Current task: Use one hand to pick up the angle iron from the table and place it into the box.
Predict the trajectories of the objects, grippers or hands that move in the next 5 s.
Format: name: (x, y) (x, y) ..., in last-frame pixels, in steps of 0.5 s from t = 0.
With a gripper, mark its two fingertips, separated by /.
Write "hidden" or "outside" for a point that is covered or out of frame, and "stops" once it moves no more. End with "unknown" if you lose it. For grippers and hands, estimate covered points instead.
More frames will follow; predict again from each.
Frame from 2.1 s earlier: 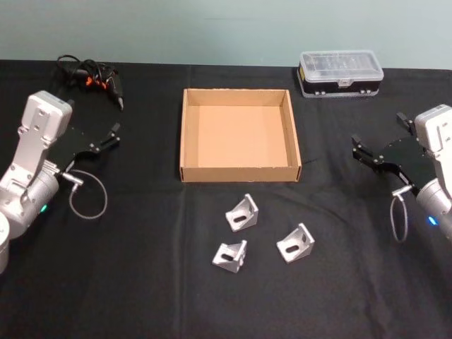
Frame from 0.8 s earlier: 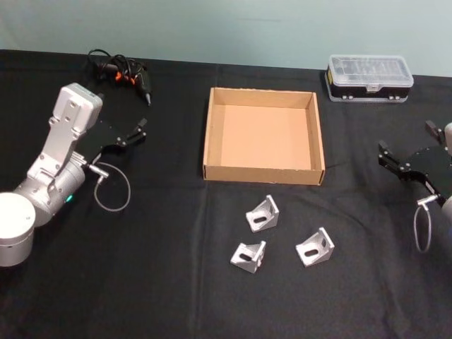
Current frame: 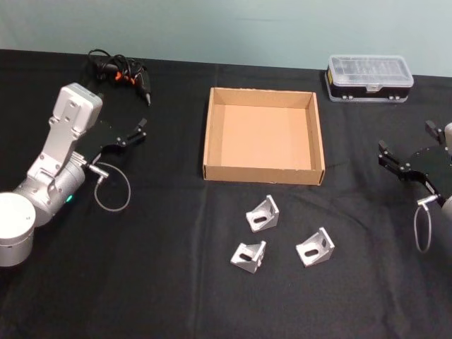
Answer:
silver angle iron: (315, 248) (315, 248) (315, 248) (315, 248) (315, 248) (315, 248) (315, 248) (315, 248) (315, 248) (316, 249) (325, 219)
right gripper: (381, 143)/(428, 124) (379, 143)/(427, 125) (370, 133)/(418, 111) (350, 164)/(395, 141) (327, 205)/(368, 181) (309, 237)/(348, 212) (304, 246)/(343, 223) (307, 244)/(341, 225) (312, 242)/(335, 228) (318, 240)/(329, 232) (331, 209)/(339, 202)

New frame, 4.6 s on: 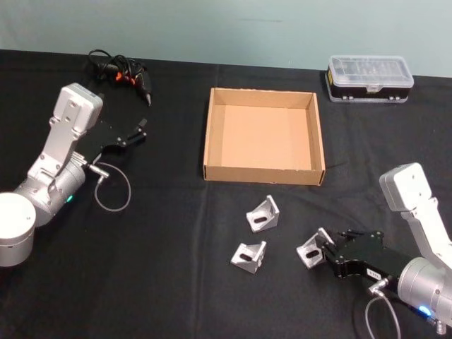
silver angle iron: (316, 249) (328, 211) (340, 174) (340, 147) (324, 132) (312, 130) (305, 135) (297, 140) (297, 145) (298, 149) (298, 153)
right gripper: (319, 240)/(328, 232) (333, 202)/(342, 194) (347, 163)/(355, 155) (349, 135)/(357, 127) (332, 122)/(340, 114) (319, 120)/(326, 113) (310, 125)/(317, 118) (302, 130)/(308, 124) (302, 135)/(308, 129) (300, 133)/(319, 124) (298, 130)/(332, 115)

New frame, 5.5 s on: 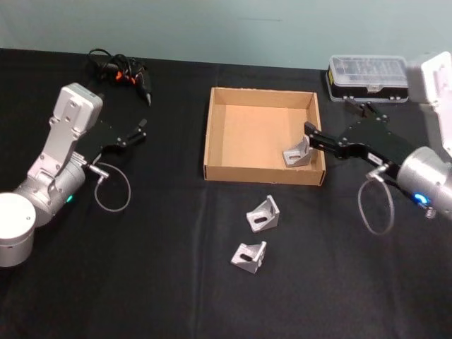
silver angle iron: (263, 215) (263, 215) (263, 215) (263, 215) (263, 215) (263, 215) (263, 215) (263, 215) (263, 215) (266, 216) (272, 196)
right gripper: (307, 126)/(347, 103) (309, 155)/(350, 125) (286, 189)/(326, 157) (269, 208)/(307, 178) (261, 214)/(298, 190) (257, 214)/(294, 191) (253, 213)/(288, 192) (252, 213)/(283, 194) (259, 210)/(276, 198) (268, 207)/(275, 200) (277, 185)/(283, 178)

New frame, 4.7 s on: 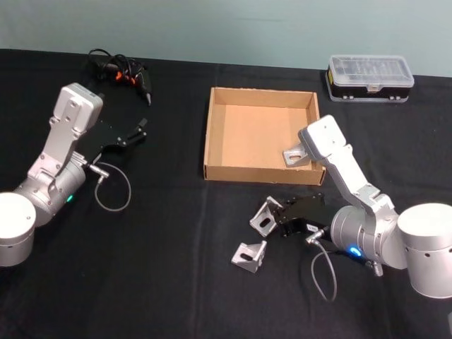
silver angle iron: (267, 217) (276, 182) (292, 143) (297, 126) (281, 126) (259, 127) (261, 140) (264, 144) (267, 148) (270, 152) (270, 152)
right gripper: (270, 206)/(277, 200) (281, 171)/(287, 164) (299, 133)/(306, 126) (305, 117)/(312, 110) (287, 116)/(293, 110) (263, 117)/(269, 111) (265, 129)/(271, 124) (264, 133)/(278, 124) (262, 136)/(286, 124) (261, 140)/(293, 124) (266, 133)/(304, 114)

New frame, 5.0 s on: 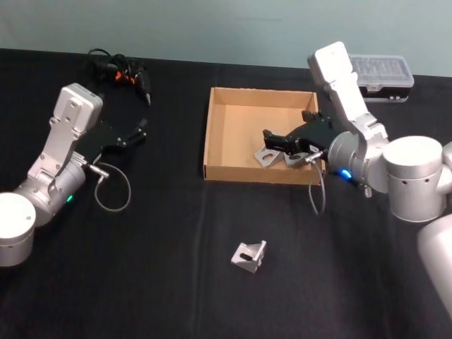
right gripper: (266, 133)/(304, 114) (282, 128)/(321, 103) (280, 179)/(315, 141) (266, 238)/(302, 193) (254, 272)/(281, 227) (257, 277)/(284, 234) (246, 273)/(273, 232) (240, 270)/(267, 231) (241, 270)/(269, 232) (242, 270)/(270, 232) (242, 266)/(266, 234)

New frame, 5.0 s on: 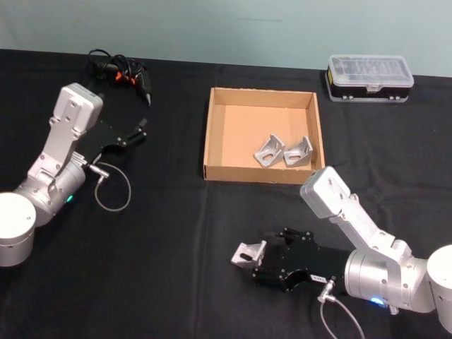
silver angle iron: (249, 257) (264, 230) (278, 203) (292, 177) (299, 165) (284, 146) (253, 139) (235, 139) (235, 141) (238, 145) (241, 150)
right gripper: (242, 266)/(266, 234) (258, 239)/(282, 213) (275, 212)/(298, 191) (291, 185)/(314, 169) (297, 174)/(321, 158) (280, 153)/(302, 138) (249, 143)/(269, 129) (231, 141)/(250, 127) (231, 143)/(250, 130) (232, 146)/(253, 132) (232, 150)/(256, 133)

